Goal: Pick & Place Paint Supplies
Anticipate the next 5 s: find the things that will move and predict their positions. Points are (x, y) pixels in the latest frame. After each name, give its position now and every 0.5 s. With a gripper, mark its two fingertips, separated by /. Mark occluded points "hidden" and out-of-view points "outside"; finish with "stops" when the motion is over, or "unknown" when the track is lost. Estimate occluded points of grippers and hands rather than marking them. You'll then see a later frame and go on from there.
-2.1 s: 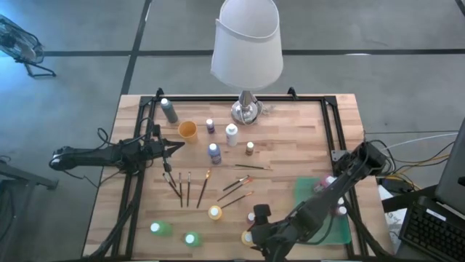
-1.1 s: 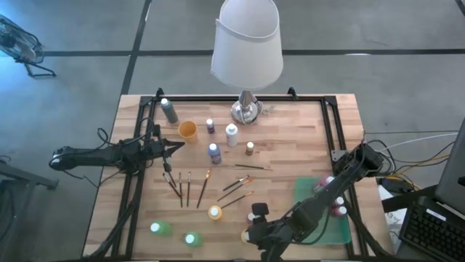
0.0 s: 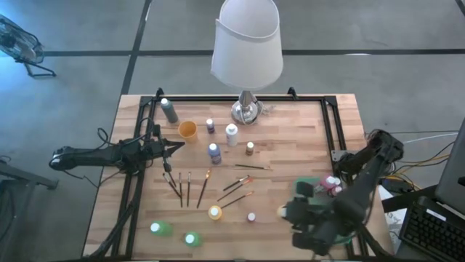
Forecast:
yellow paint bottle: (285, 213) (310, 208) (320, 210) (323, 203) (324, 200) stops
robot's right gripper: (284, 215)/(284, 209) (313, 210)/(315, 204) (321, 208)/(324, 203) (323, 198)/(327, 194) (327, 197)/(331, 193) (328, 196)/(332, 192) (330, 197)/(334, 194) (331, 197)/(334, 194) (330, 198)/(335, 193) stops

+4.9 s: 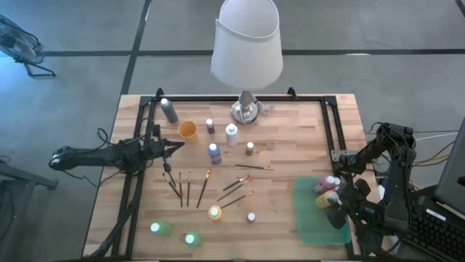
robot's right gripper: (330, 201)/(336, 194) (331, 201)/(336, 194) (331, 197)/(335, 190) (321, 178)/(321, 172) (292, 182)/(292, 180) (271, 149)/(271, 149) (269, 123)/(269, 123) (274, 99)/(275, 99) (289, 79)/(289, 79) (277, 93)/(277, 93) (282, 105)/(282, 105)

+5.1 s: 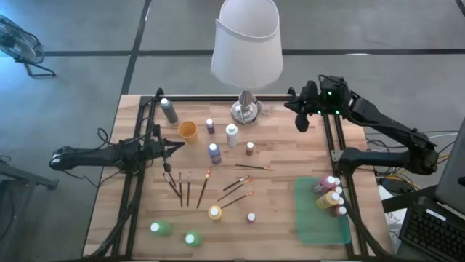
robot's right gripper: (284, 105)/(284, 105) (287, 104)/(287, 104) (282, 106)/(283, 106) (276, 119)/(276, 119) (271, 145)/(271, 145) (274, 138)/(274, 138) (274, 145)/(274, 145) (276, 154)/(277, 151) (274, 169)/(275, 163) (272, 174)/(274, 167) (272, 172)/(273, 167)

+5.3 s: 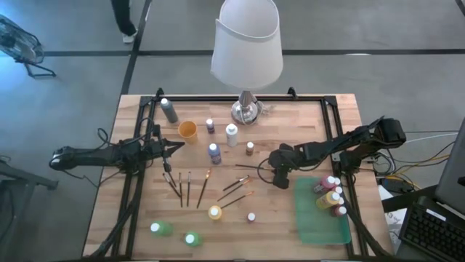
black-handled paintbrush: (254, 167) (254, 165) (255, 164) (255, 165) (254, 163) (251, 155) (237, 151) (233, 157) (230, 169) (223, 179) (219, 188)
robot's left gripper: (185, 144)/(185, 145) (185, 144)/(185, 145) (185, 144)/(185, 145) (185, 144)/(185, 145) (185, 144)/(185, 145) (185, 143)/(185, 144) (184, 142)/(185, 142) (181, 142)/(180, 144) (191, 136)/(190, 143) (210, 149)/(210, 156) (222, 158)/(223, 164)
robot's right gripper: (271, 171)/(272, 168) (271, 171)/(271, 168) (271, 168)/(272, 166) (272, 169)/(272, 169) (275, 166)/(275, 166) (273, 155)/(273, 155) (261, 143)/(261, 143) (256, 151)/(256, 151) (253, 160)/(253, 160) (241, 169)/(241, 169) (236, 177)/(236, 177)

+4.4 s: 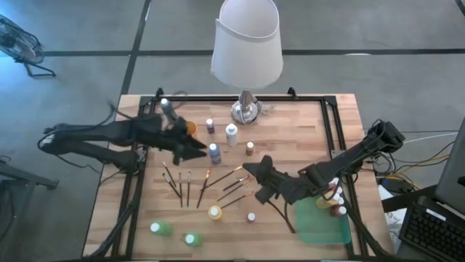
black-handled paintbrush: (224, 177) (219, 186) (215, 195) (213, 190) (212, 188) (212, 186) (213, 186) (212, 175) (208, 159) (200, 145) (193, 131)
robot's left gripper: (206, 147)/(207, 154) (220, 156)/(220, 162) (228, 169)/(229, 174) (231, 175)/(231, 179) (232, 177)/(232, 181) (233, 178)/(233, 179) (233, 178)/(233, 178) (234, 170)/(234, 170) (224, 129)/(225, 130) (211, 106)/(211, 107) (196, 105)/(197, 106)
robot's right gripper: (243, 165)/(243, 165) (237, 177)/(237, 177) (234, 178)/(234, 178) (234, 173)/(234, 173) (234, 171)/(234, 171) (234, 171)/(234, 171) (235, 169)/(235, 169) (255, 148)/(257, 143) (277, 134)/(281, 128) (263, 129)/(266, 125) (266, 127)/(268, 124)

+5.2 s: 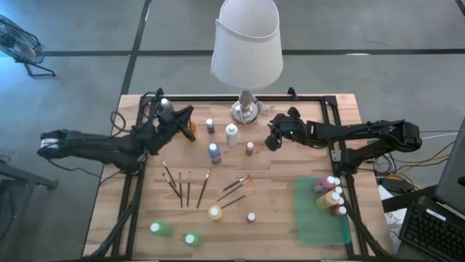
robot's left gripper: (191, 106)/(192, 107) (189, 105)/(189, 106) (191, 107)/(191, 108) (186, 111)/(186, 112) (188, 112)/(189, 113) (192, 115)/(192, 115) (192, 116)/(193, 117) (191, 116)/(194, 117) (188, 106)/(192, 108) (177, 98)/(182, 101) (165, 95)/(174, 98)

